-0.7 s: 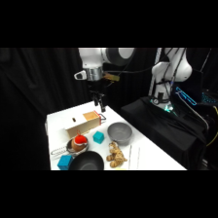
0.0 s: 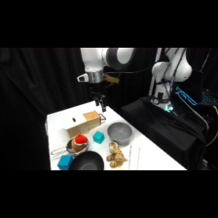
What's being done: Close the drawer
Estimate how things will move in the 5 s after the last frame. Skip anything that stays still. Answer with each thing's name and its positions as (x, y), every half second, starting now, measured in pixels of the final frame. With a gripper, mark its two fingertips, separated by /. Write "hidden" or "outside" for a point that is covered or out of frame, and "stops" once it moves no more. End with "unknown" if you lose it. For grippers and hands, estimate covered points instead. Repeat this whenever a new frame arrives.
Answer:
wooden drawer with red front: (92, 120) (92, 120) (92, 120) (92, 120) (92, 120) (92, 120) (92, 120) (91, 120) (89, 121) (86, 122) (82, 124)
gripper: (98, 105)/(104, 111) (99, 103)/(104, 109) (101, 103)/(106, 108) (105, 106)/(110, 111) (105, 109)/(110, 114) (101, 113)/(106, 119) (101, 116)/(105, 121) (99, 117)/(102, 123) (97, 118)/(100, 124) (95, 118)/(99, 124) (90, 119)/(94, 126)

